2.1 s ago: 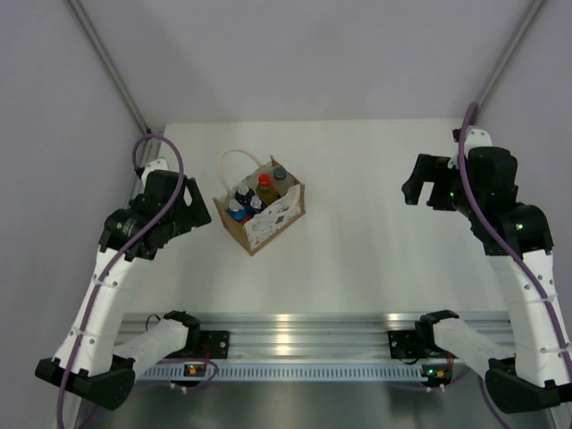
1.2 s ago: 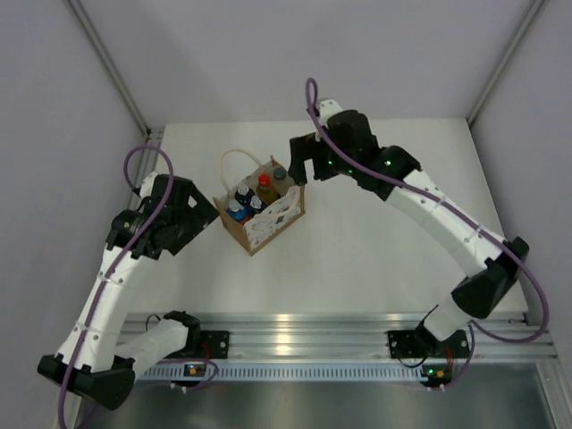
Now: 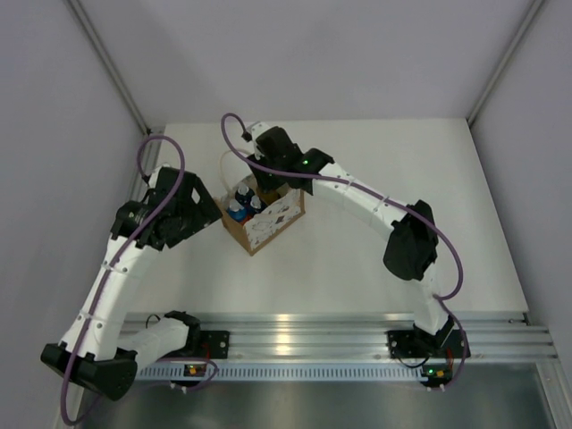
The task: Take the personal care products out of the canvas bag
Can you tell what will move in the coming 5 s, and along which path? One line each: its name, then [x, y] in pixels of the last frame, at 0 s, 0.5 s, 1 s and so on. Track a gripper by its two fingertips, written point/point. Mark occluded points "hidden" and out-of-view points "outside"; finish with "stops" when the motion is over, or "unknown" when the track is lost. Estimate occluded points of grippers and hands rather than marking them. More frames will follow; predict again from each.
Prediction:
yellow bottle with red cap: [268, 199] [268, 199] [269, 192] [270, 183] [283, 167] [321, 163] [348, 184] [355, 189] stops
robot's left gripper: [185, 234]/[216, 215] [184, 232]/[215, 214] [183, 232]/[215, 214] [183, 232]/[215, 214] [184, 234]/[215, 216] [186, 238]/[216, 219] [188, 240]/[218, 221] [191, 243]/[221, 224] [193, 244]/[224, 226] [193, 244]/[224, 227] [189, 245]/[219, 225]
robot's right gripper: [259, 185]/[268, 179] [260, 184]/[267, 179] [260, 183]/[268, 178] [260, 169]/[268, 163] [276, 140]/[285, 134] [318, 131]/[328, 127] [346, 165]/[355, 163] [354, 167]/[364, 165] [338, 155]/[360, 150] [280, 161]/[296, 153] [250, 200]/[262, 193]

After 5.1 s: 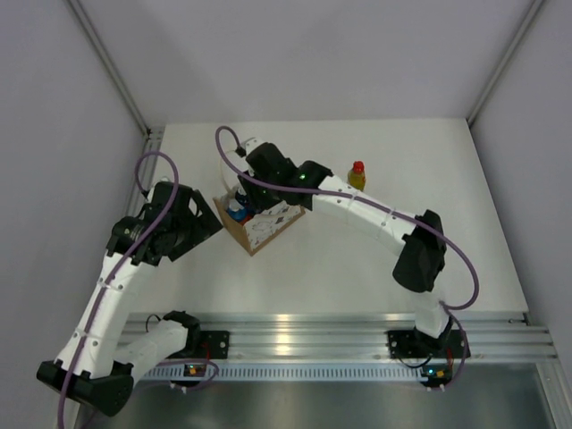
orange pump bottle with navy top: [259, 216] [259, 216] [259, 216] [259, 216] [260, 216] [260, 215] [261, 215] [261, 214] [263, 206] [271, 183] [304, 164]
robot's right gripper: [252, 205]/[263, 198] [250, 203]/[260, 197] [251, 203]/[257, 200] [253, 201]/[257, 199] [252, 201]/[259, 197] [255, 201]/[260, 198] [256, 202]/[261, 199] [256, 202]/[261, 199] [258, 192]/[263, 189] [264, 160]/[270, 157] [299, 130]/[305, 127]

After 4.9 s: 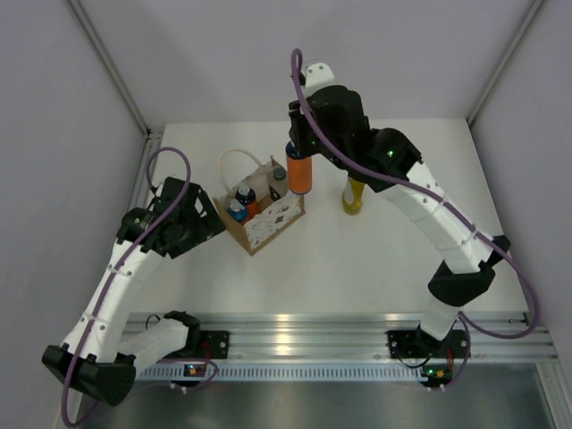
orange pump bottle with navy top: [299, 165] [348, 159] [403, 166] [416, 183] [410, 189] stops
robot's right gripper: [293, 132]/[299, 129] [351, 126]/[357, 125] [417, 139]/[423, 140] [423, 160]/[429, 161] [411, 167]/[428, 169] [374, 144]/[393, 144] [255, 168]/[268, 162] [237, 182]/[248, 176] [239, 185]/[246, 181] stops

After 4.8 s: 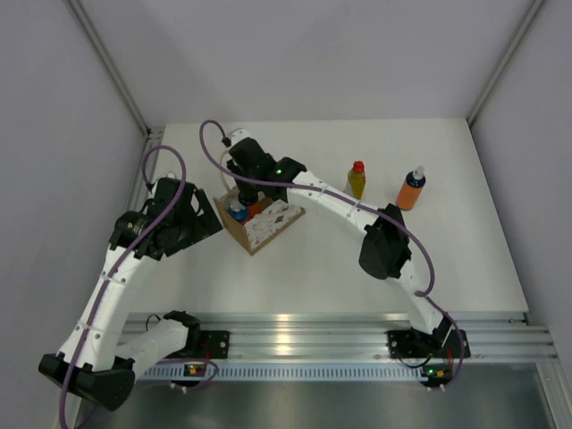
orange pump bottle with navy top: [251, 206] [251, 206] [251, 206] [251, 205] [252, 205] [255, 198] [262, 172] [306, 159] [366, 189] [400, 206] [400, 213]
robot's left gripper: [185, 243]/[217, 227] [185, 243]/[217, 227] [185, 244]/[217, 228] [185, 246]/[217, 230] [184, 246]/[217, 230] [184, 247]/[217, 231] [184, 247]/[217, 231] [187, 247]/[219, 231] [189, 241]/[221, 225] [190, 222]/[223, 209] [194, 204]/[229, 194]
robot's right gripper: [240, 189]/[246, 186] [241, 188]/[247, 184] [241, 188]/[247, 185] [242, 191]/[247, 188] [243, 190]/[248, 187] [246, 185]/[250, 182] [255, 150]/[261, 147] [304, 130]/[311, 128] [376, 167]/[382, 166] [409, 188]/[415, 189] [404, 190]/[414, 191]

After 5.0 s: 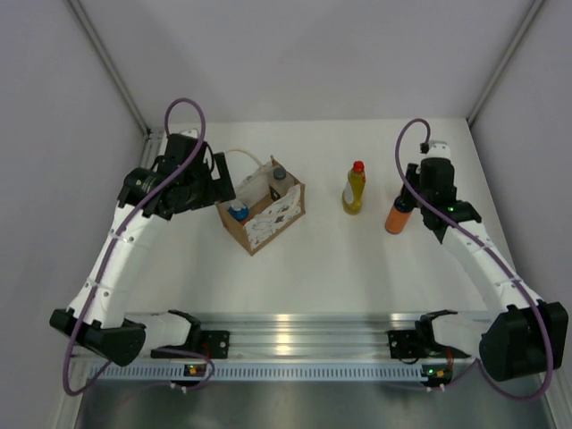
orange pump bottle with bright blue top: [242, 220] [242, 220] [242, 220] [242, 220] [242, 220] [242, 220] [244, 217] [245, 204] [253, 188] [276, 193] [311, 213]
robot's left gripper: [196, 203]/[231, 194] [212, 198]/[244, 193] [226, 203]/[243, 199] [226, 203]/[242, 199] [229, 206]/[240, 203] [232, 206]/[240, 203] [232, 204]/[239, 202] [230, 187]/[238, 185] [229, 163]/[236, 161] [251, 166]/[258, 164] [298, 184]/[306, 185]
robot's right gripper: [404, 189]/[414, 190] [402, 181]/[428, 185] [401, 176]/[430, 181] [395, 179]/[425, 183] [396, 175]/[426, 178] [396, 175]/[426, 178] [396, 175]/[426, 178] [396, 173]/[426, 177] stops

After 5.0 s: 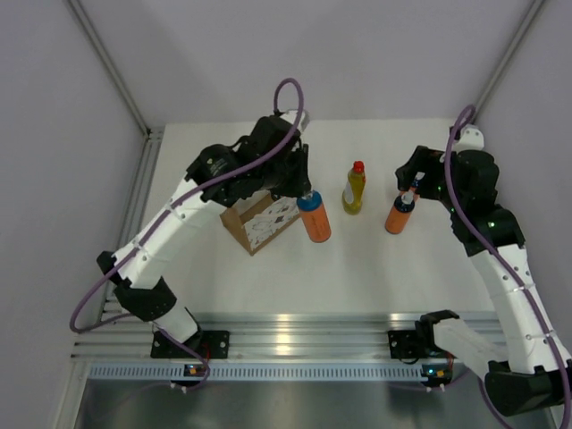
orange pump bottle with bright blue top: [314, 214] [325, 207] [334, 211] stops
robot's left gripper: [301, 185]/[308, 186] [321, 183]/[328, 185] [333, 192]/[340, 194] [322, 186]/[353, 195] [288, 159]/[324, 156] [253, 173]/[280, 162] [261, 180]/[281, 171] [265, 185]/[283, 177] [265, 184]/[283, 176] [269, 191]/[285, 184] [270, 191]/[285, 185]
robot's right gripper: [399, 170]/[429, 175] [408, 175]/[439, 182] [413, 183]/[446, 190] [415, 185]/[448, 192] [413, 183]/[447, 190] [412, 182]/[445, 190] stops

